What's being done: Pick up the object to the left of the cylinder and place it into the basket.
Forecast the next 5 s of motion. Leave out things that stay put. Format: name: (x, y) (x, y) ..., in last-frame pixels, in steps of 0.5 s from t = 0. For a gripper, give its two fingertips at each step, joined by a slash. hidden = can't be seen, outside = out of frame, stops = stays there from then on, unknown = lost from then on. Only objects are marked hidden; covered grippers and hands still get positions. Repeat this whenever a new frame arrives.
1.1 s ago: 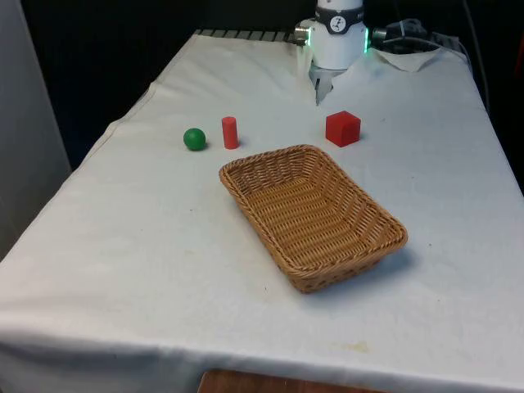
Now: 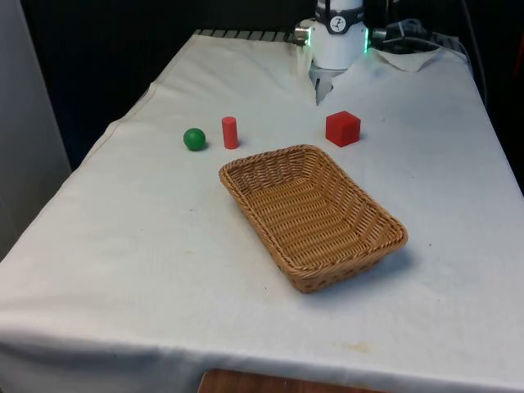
black two-finger gripper: (327, 17)/(387, 12) (334, 32)/(391, 26) (339, 47)/(394, 43) (340, 61)/(392, 55) (341, 74)/(391, 67) (340, 86)/(388, 79) (334, 102)/(380, 98) (328, 112)/(368, 108) (323, 121)/(357, 115) (317, 129)/(345, 123) (316, 131)/(343, 124)

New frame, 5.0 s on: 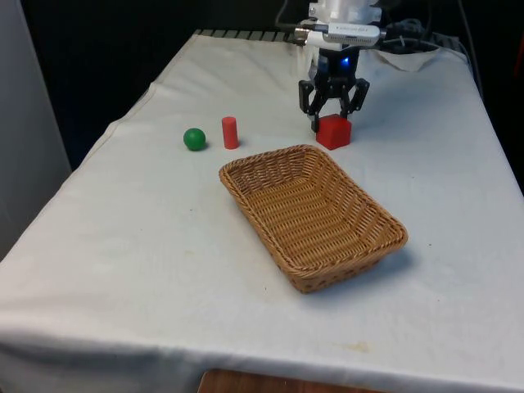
red cube: (333, 132) (332, 134) (330, 133) (330, 124) (330, 116) (322, 113) (308, 132) (300, 169) (297, 194) (294, 201) (293, 202)
black two-finger gripper: (316, 131)/(343, 124) (314, 133)/(343, 126) (310, 132)/(341, 125) (309, 124)/(342, 118) (307, 115)/(343, 110) (299, 112)/(337, 108) (285, 130)/(324, 127) (277, 166)/(315, 163) (275, 186)/(313, 185) (267, 183)/(318, 192) (265, 168)/(321, 180)

